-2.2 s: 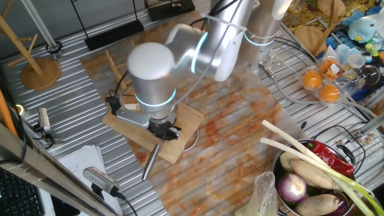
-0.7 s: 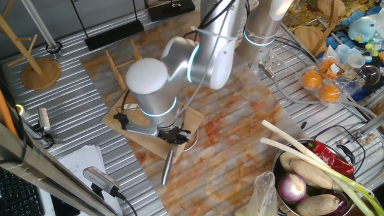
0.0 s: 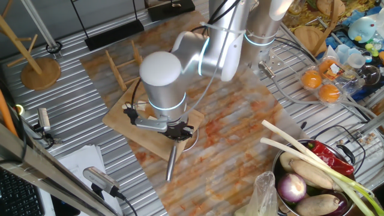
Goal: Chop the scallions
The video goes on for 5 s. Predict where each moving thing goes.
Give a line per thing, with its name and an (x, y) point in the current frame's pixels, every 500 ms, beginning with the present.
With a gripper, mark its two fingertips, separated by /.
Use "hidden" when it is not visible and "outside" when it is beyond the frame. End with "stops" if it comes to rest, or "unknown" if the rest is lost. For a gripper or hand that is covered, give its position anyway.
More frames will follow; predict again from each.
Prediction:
steel knife: (176, 141) (172, 136) (171, 134) (175, 135) (176, 134) (172, 133) (167, 132) (161, 127) (157, 118) (145, 113) (137, 115)
gripper: (179, 140)/(179, 140) (174, 135)/(174, 135) (173, 134)/(172, 134) (179, 135)/(178, 135) (178, 134)/(177, 134) (171, 131)/(171, 131) (168, 131)/(167, 131) (164, 126)/(164, 126) (160, 119)/(160, 118) (145, 115)/(145, 115) (135, 119)/(135, 119)

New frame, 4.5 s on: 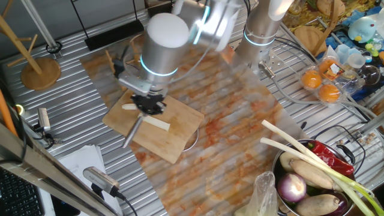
steel knife: (145, 113) (137, 115) (133, 116) (140, 114) (144, 115) stops
gripper: (145, 115)/(145, 115) (135, 119)/(135, 119) (138, 117)/(137, 117) (145, 114)/(145, 114) stops

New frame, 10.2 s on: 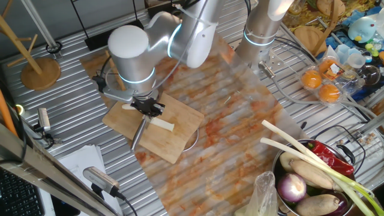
steel knife: (147, 115) (149, 112) (151, 110) (150, 112) (148, 114) (148, 115) (148, 117) (148, 118) (148, 119) (150, 120) (152, 121)
gripper: (151, 117)/(151, 117) (152, 116)/(152, 116) (154, 114)/(153, 114) (147, 127)/(146, 126) (145, 125)/(145, 125) (151, 119)/(151, 119) (150, 122)/(150, 122) (150, 123)/(150, 123) (151, 121)/(151, 121) (153, 120)/(153, 120) (155, 122)/(155, 122)

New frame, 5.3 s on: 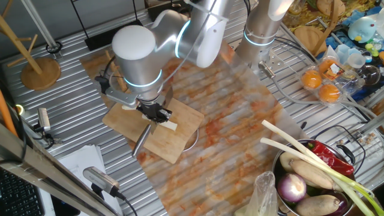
steel knife: (153, 121) (157, 119) (160, 118) (160, 118) (160, 118) (159, 117) (157, 117) (156, 120) (154, 124) (155, 122) (160, 115)

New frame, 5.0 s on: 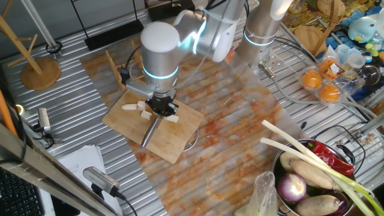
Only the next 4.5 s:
steel knife: (160, 115) (157, 115) (156, 119) (154, 122) (154, 120) (155, 115) (153, 117) (150, 117) (150, 116) (154, 116)
gripper: (163, 117)/(163, 116) (159, 120)/(159, 120) (153, 129)/(153, 129) (155, 127)/(155, 126) (157, 122)/(157, 122) (158, 119)/(158, 119) (156, 121)/(155, 121) (152, 122)/(152, 122) (151, 118)/(151, 118) (158, 118)/(158, 118)

